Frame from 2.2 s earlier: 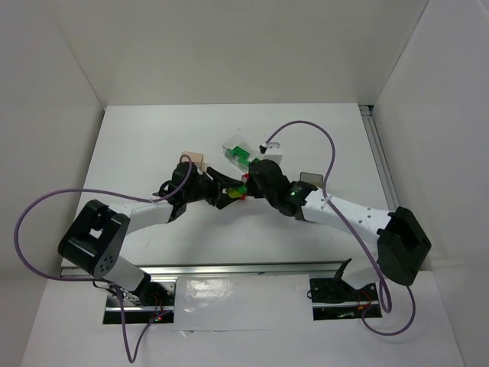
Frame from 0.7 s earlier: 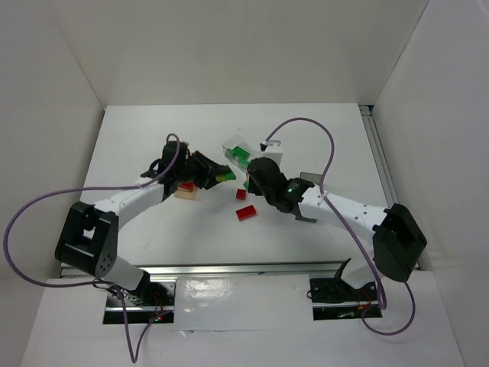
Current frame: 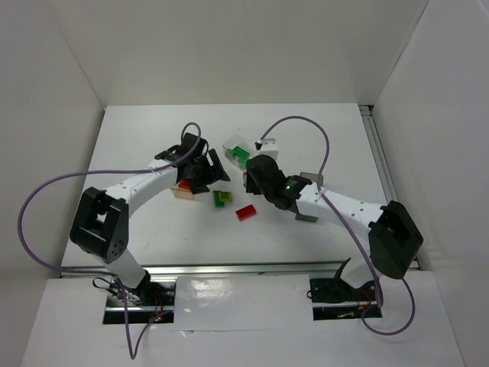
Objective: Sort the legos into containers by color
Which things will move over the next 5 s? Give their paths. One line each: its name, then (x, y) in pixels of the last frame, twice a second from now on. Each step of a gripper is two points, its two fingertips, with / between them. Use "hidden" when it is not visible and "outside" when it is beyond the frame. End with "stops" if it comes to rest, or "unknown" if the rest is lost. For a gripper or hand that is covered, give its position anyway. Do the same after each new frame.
rectangular red brick: (245, 213) (245, 213) (245, 213) (245, 213) (245, 213) (245, 213) (216, 189) (189, 167) (188, 174) stops
rounded red brick: (246, 178) (215, 170) (191, 169) (185, 179) stops
robot's left gripper: (209, 189)/(227, 179) (148, 148)/(166, 133) (131, 166)/(148, 150) (135, 168)/(152, 153) (140, 170)/(157, 155) (140, 169)/(157, 154) (137, 169)/(153, 154) (134, 170)/(150, 155) (135, 172)/(151, 157) (138, 174)/(154, 159) (139, 173)/(155, 158)
robot's right gripper: (248, 180)/(258, 180) (216, 172)/(225, 170) (183, 171)/(203, 163) (224, 187)/(247, 179) (235, 211)/(257, 202) (237, 213)/(253, 205) (203, 170)/(219, 163) (184, 166)/(205, 158) (214, 163)/(222, 161) (266, 188)/(286, 190) (275, 193)/(298, 196)

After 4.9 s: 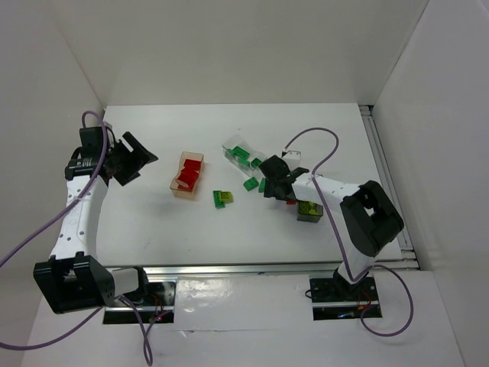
small red brick: (291, 200) (291, 200) hidden hidden hidden (190, 167) stops
robot's left gripper: (139, 173)/(155, 158) (140, 172)/(156, 157) (141, 173)/(156, 158) (135, 174)/(151, 159) (130, 174)/(146, 159) (129, 174)/(146, 159) (133, 179)/(149, 164) (136, 179)/(151, 164) (137, 179)/(153, 165) (138, 179)/(154, 165) (148, 180)/(165, 168)
robot's right gripper: (274, 193)/(297, 196) (277, 195)/(297, 198) (277, 195)/(285, 195) (233, 169)/(241, 168) (193, 158)/(202, 157) (205, 173)/(224, 169) (218, 196)/(240, 191) (217, 201)/(236, 194) (222, 206)/(235, 189) (223, 202)/(228, 191) (223, 202)/(228, 194)

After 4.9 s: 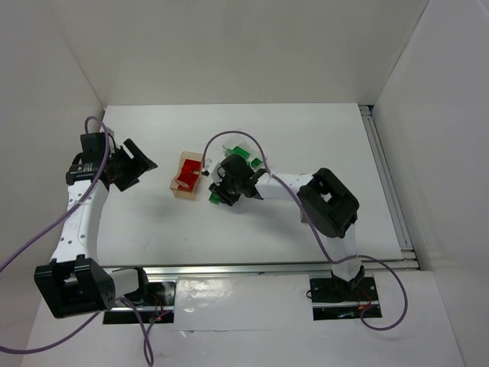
long green brick: (215, 196) (226, 184) (230, 185) (233, 186) (238, 155) stops
lime green brick: hidden (233, 186) (235, 187) (237, 189) hidden hidden hidden (308, 193) (308, 193) hidden hidden
robot's left gripper: (139, 179)/(155, 166) (189, 183)/(206, 176) (223, 181)/(233, 176) (235, 183)/(235, 183) (238, 152)/(238, 152) (228, 148)/(245, 141) (222, 147)/(242, 141) (219, 147)/(240, 142) (207, 141)/(229, 136) (201, 149)/(224, 144) (201, 149)/(224, 144)
robot's right gripper: (221, 201)/(225, 193) (232, 193)/(238, 186) (234, 194)/(241, 187) (238, 194)/(244, 187) (262, 171)/(272, 167) (286, 170)/(296, 170) (307, 178)/(316, 180) (305, 181)/(321, 185) (262, 181)/(281, 180) (257, 185)/(270, 185) (262, 175)/(268, 175)

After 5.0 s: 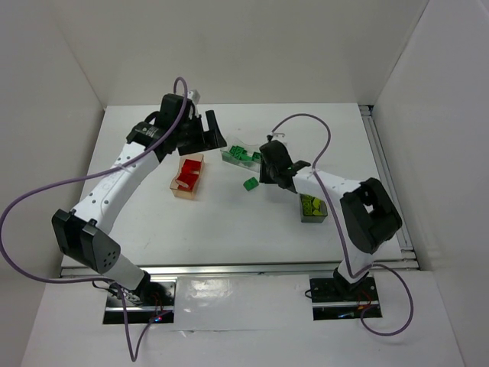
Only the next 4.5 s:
square green brick: (251, 183) (251, 183) (251, 183) (251, 183) hidden hidden hidden hidden (249, 162) (249, 162)
robot's left gripper: (201, 149)/(224, 144) (195, 144)/(218, 139) (193, 148)/(216, 142) (194, 149)/(216, 143) (192, 147)/(214, 142) (192, 148)/(214, 142) (191, 148)/(214, 142) (186, 149)/(208, 143) (184, 151)/(206, 145) (184, 154)/(206, 147)
robot's right gripper: (262, 175)/(268, 175) (244, 150)/(254, 150) (251, 164)/(268, 164) (241, 189)/(262, 188) (231, 181)/(249, 181) (234, 179)/(248, 178) (236, 183)/(245, 182) (250, 153)/(259, 153) (249, 150)/(271, 150) (296, 148)/(319, 157)

